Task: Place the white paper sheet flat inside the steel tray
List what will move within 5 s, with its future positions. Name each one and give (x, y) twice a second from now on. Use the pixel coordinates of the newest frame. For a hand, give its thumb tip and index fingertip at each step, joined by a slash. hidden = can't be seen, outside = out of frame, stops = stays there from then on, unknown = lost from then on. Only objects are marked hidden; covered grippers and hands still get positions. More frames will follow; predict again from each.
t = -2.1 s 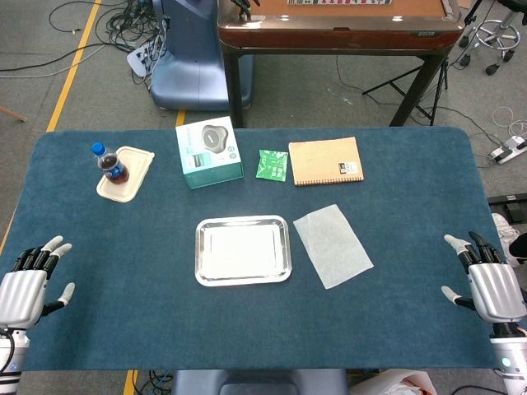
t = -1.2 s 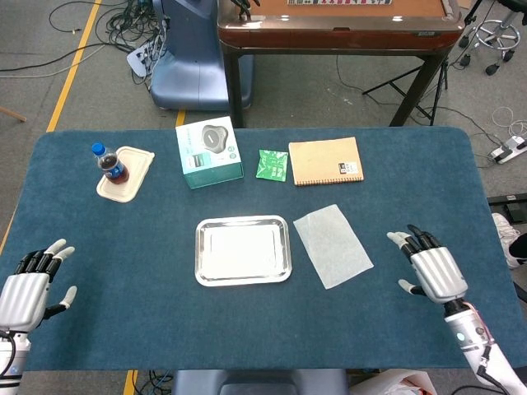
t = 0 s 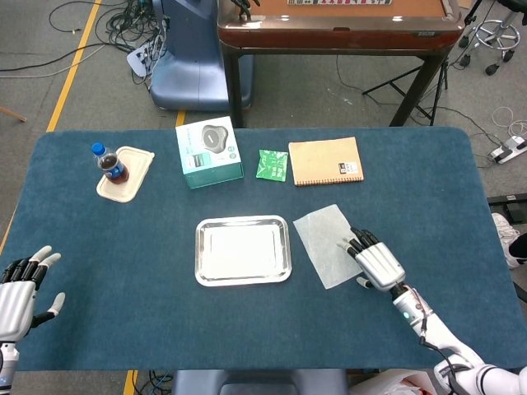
white paper sheet: (333, 246) (333, 246) (333, 246) (332, 245) (327, 239) (319, 230) (316, 221) (313, 217) (298, 213) (274, 221) (245, 233)
left robot hand: (63, 294)/(60, 255) (63, 294)/(60, 255) (64, 293)/(61, 254) (64, 294)/(61, 255) (64, 294)/(62, 255) (65, 293)/(63, 254) (68, 291)/(66, 253) (70, 290)/(68, 251) (66, 291)/(65, 252) (59, 292)/(57, 253) (52, 295)/(49, 255)
right robot hand: (358, 279)/(338, 243) (359, 275)/(343, 238) (362, 273)/(346, 236) (362, 271)/(347, 234) (358, 263)/(346, 235) (351, 251)/(344, 237) (348, 239)/(346, 233) (346, 226)/(345, 221) (318, 215)/(317, 209) (278, 212)/(277, 206) (247, 218)/(245, 212)

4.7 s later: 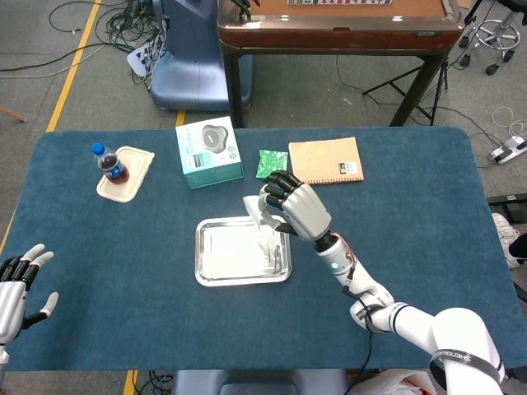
white paper sheet: (263, 228) (233, 237) (215, 246) (232, 249) (242, 246) (243, 245) (246, 250) stops
left robot hand: (56, 293)/(54, 253) (49, 296)/(45, 257) (45, 299)/(41, 260) (49, 300)/(44, 261) (53, 300)/(48, 260) (55, 299)/(52, 259) (60, 298)/(57, 258) stops
right robot hand: (263, 213)/(261, 207) (237, 221)/(234, 215) (227, 228)/(225, 223) (257, 233)/(255, 229) (277, 235)/(274, 230) (280, 243)/(276, 237) (284, 250)/(278, 244) (290, 247)/(276, 235) (294, 238)/(273, 217) (290, 231)/(265, 214) (278, 235)/(256, 224)

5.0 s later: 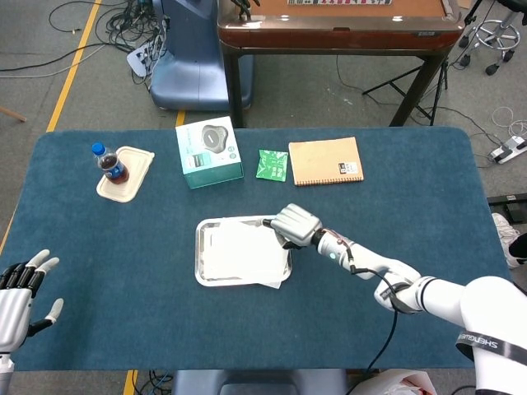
left robot hand: (61, 300)/(58, 259) (58, 300)/(56, 261) (58, 300)/(55, 261) (55, 302)/(52, 262) (51, 304)/(47, 263) (53, 303)/(49, 263) (55, 303)/(51, 263) stops
right robot hand: (278, 235)/(256, 224) (267, 239)/(249, 230) (258, 244)/(243, 236) (251, 241)/(236, 235) (242, 249)/(227, 243) (259, 259)/(243, 253) (273, 265)/(255, 259) (274, 260)/(257, 254) (268, 259)/(252, 251) (268, 260)/(253, 253) (256, 255)/(240, 247)

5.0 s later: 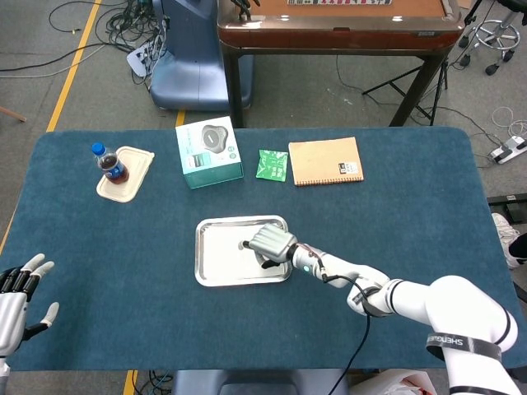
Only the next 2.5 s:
left robot hand: (57, 303)/(54, 263) (53, 305)/(49, 265) (52, 305)/(48, 265) (51, 301)/(48, 261) (55, 295)/(51, 255) (60, 290)/(57, 251)
right robot hand: (256, 255)/(240, 247) (242, 266)/(225, 259) (239, 266)/(222, 260) (262, 245)/(243, 233) (324, 223)/(311, 201) (396, 233)/(398, 197)

